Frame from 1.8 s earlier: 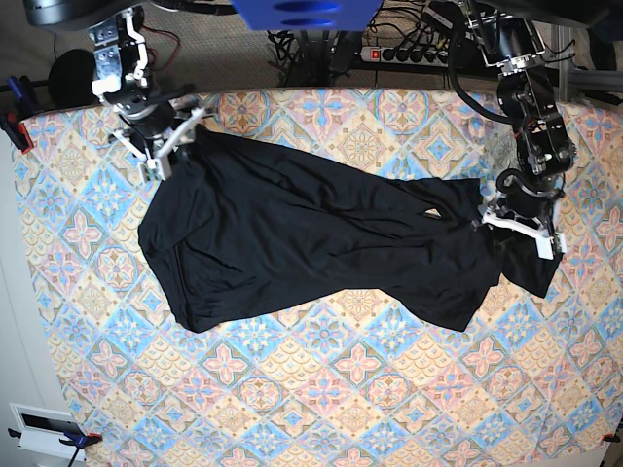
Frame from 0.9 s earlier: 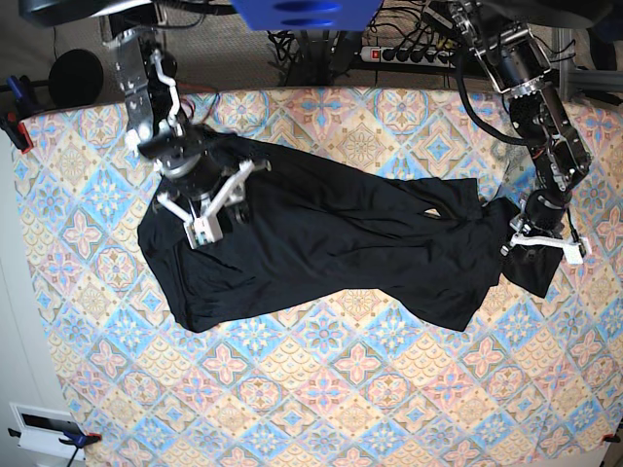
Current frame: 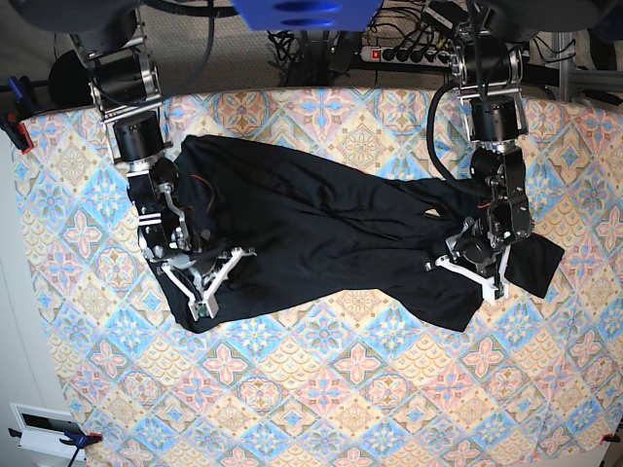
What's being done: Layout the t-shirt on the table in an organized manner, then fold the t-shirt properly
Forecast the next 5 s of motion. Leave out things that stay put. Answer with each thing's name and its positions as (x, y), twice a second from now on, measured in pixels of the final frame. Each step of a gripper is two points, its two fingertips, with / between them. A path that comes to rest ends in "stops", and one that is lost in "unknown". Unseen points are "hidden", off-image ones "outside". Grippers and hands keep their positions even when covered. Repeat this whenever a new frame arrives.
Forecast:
black long-sleeved t-shirt: (325, 235) (325, 238) (326, 238) (327, 238) (327, 238) (327, 238) (327, 238) (324, 245) (316, 260) (307, 280) (305, 283)
robot's left gripper: (451, 261)/(451, 261) (469, 294)/(469, 294) (476, 292)/(465, 297) (486, 277)/(469, 286) (485, 271)/(468, 280) (491, 270)/(474, 280) (505, 270)/(490, 283) (465, 279)/(458, 283) (472, 306)/(471, 306) (479, 325)/(478, 325) (488, 312)/(467, 332)
robot's right gripper: (226, 260)/(226, 260) (239, 284)/(239, 284) (243, 287)/(227, 289) (226, 289)/(205, 293) (208, 301)/(186, 304) (193, 289)/(191, 289) (193, 289)/(191, 289) (193, 288)/(191, 288) (188, 289)/(187, 289) (138, 353)/(137, 353) (152, 334)/(132, 337)

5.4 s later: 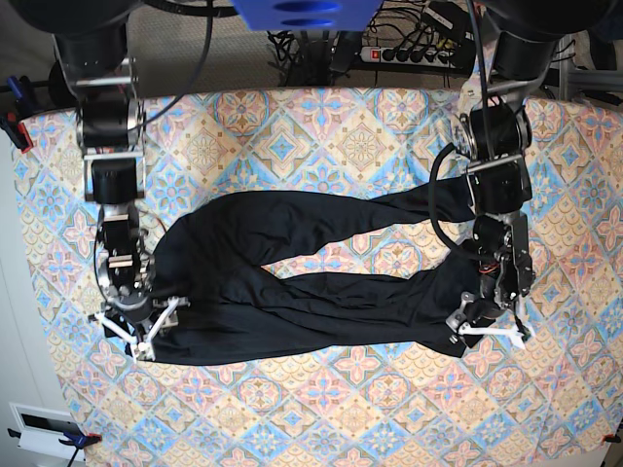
robot's left gripper: (487, 306)/(461, 331) (497, 289)/(458, 301) (456, 240)/(415, 225) (427, 196)/(393, 169) (474, 176)/(445, 144) (495, 192)/(467, 161) (479, 202)/(459, 168) (475, 221)/(461, 195) (468, 205)/(463, 194) (458, 195)/(455, 185) (453, 182)/(449, 169)
robot's right gripper: (161, 326)/(132, 330) (113, 259)/(83, 257) (154, 234)/(130, 224) (180, 217)/(161, 203) (181, 218)/(162, 205) (185, 223)/(167, 209) (199, 237)/(182, 222) (209, 243)/(193, 227) (210, 228)/(209, 227) (206, 216)/(206, 215) (200, 206)/(199, 206)

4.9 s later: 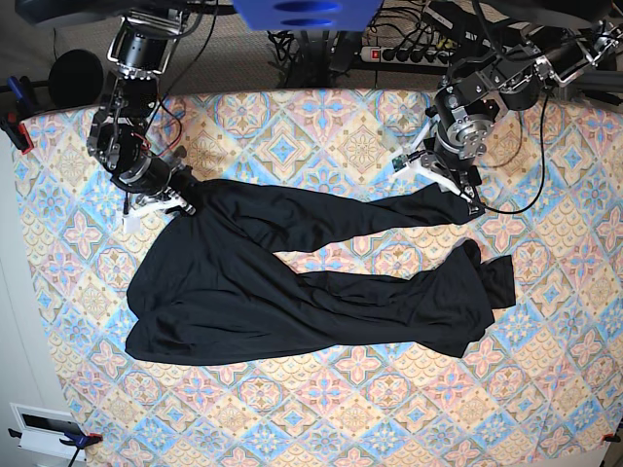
black long-sleeved t-shirt: (299, 278) (299, 278) (299, 278) (299, 278) (298, 273) (294, 263) (290, 256) stops
robot's left gripper: (453, 189)/(449, 178) (472, 186)/(466, 168) (470, 189)/(467, 184) (461, 187)/(461, 186) (466, 158)/(466, 157) (497, 131)/(497, 130) (514, 137)/(514, 136) (520, 136)/(515, 123) (544, 185)/(532, 173) (529, 197)/(514, 198) (532, 300)/(521, 309)
robot's right gripper: (199, 206)/(199, 206) (200, 206)/(200, 205) (200, 207)/(200, 206) (199, 206)/(198, 206) (198, 189)/(197, 189) (183, 173)/(182, 172) (172, 159)/(171, 159) (172, 157)/(168, 155) (170, 164)/(159, 158) (171, 167)/(160, 162) (199, 165)/(187, 161)

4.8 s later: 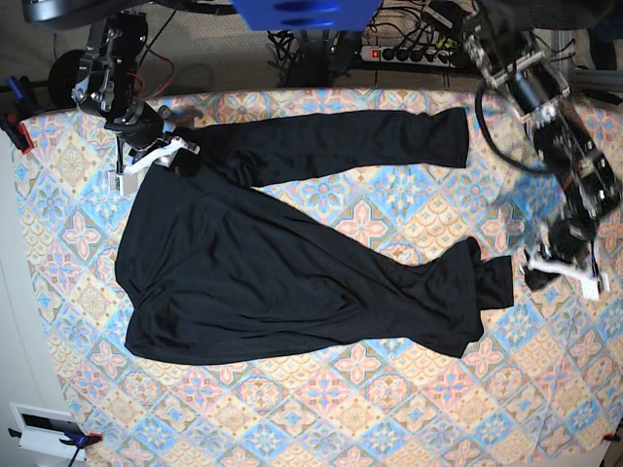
robot's left gripper: (537, 270)/(525, 277) (505, 309)/(488, 322) (473, 317)/(454, 329) (461, 321)/(453, 326) (483, 305)/(468, 315) (454, 306)/(441, 313) (444, 308)/(443, 309) (455, 323)/(448, 326) (445, 320)/(444, 321) (384, 293)/(383, 293) (421, 241)/(421, 241)
robot's right gripper: (198, 165)/(187, 161) (199, 165)/(187, 161) (199, 165)/(187, 161) (199, 165)/(187, 161) (199, 165)/(187, 161) (199, 165)/(187, 161) (199, 165)/(187, 161) (199, 165)/(188, 161) (199, 165)/(188, 161) (199, 165)/(188, 161) (197, 182)/(186, 178)

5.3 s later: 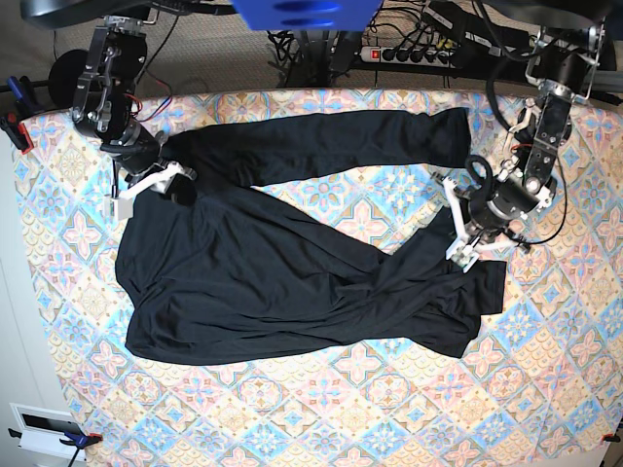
black long-sleeved t-shirt: (292, 251) (298, 249) (303, 248) stops
robot's left gripper: (456, 231)/(455, 230) (490, 213)/(489, 213) (500, 212)/(497, 210) (529, 221)/(511, 208) (539, 260)/(520, 262) (533, 258)/(516, 265) (529, 283)/(512, 291) (531, 316)/(513, 324) (486, 294)/(464, 297) (483, 263)/(462, 266) (483, 259)/(462, 262)
robot's right gripper: (196, 194)/(184, 190) (196, 196)/(184, 192) (189, 198)/(177, 193) (189, 197)/(177, 193) (189, 197)/(177, 193) (189, 195)/(178, 191) (189, 195)/(178, 191) (189, 195)/(177, 191) (184, 217)/(173, 212) (151, 221)/(138, 211) (155, 217)/(144, 205)

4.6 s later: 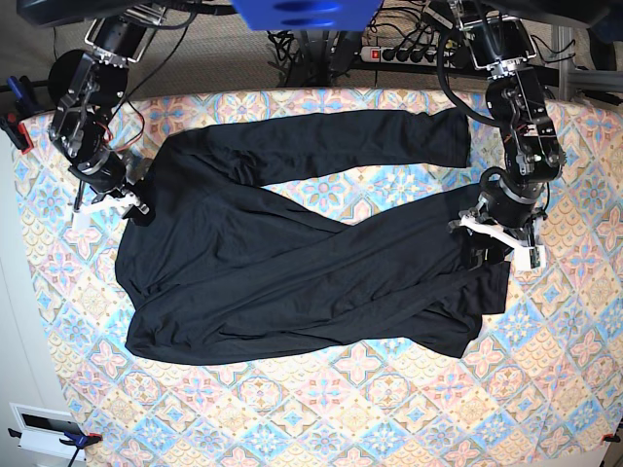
robot's left gripper: (483, 259)/(462, 262) (483, 259)/(462, 262) (484, 261)/(463, 263) (483, 256)/(462, 258) (479, 253)/(458, 256) (437, 257)/(421, 254) (419, 216)/(418, 216) (452, 187)/(451, 186) (459, 179)/(458, 178) (426, 200)/(425, 200) (432, 200)/(428, 199)
robot's right gripper: (154, 217)/(142, 206) (147, 216)/(136, 204) (132, 218)/(122, 206) (133, 220)/(123, 207) (135, 219)/(124, 207) (156, 228)/(144, 217) (197, 252)/(183, 244) (210, 203)/(195, 197) (204, 187)/(187, 186) (165, 194)/(146, 193) (159, 210)/(140, 200)

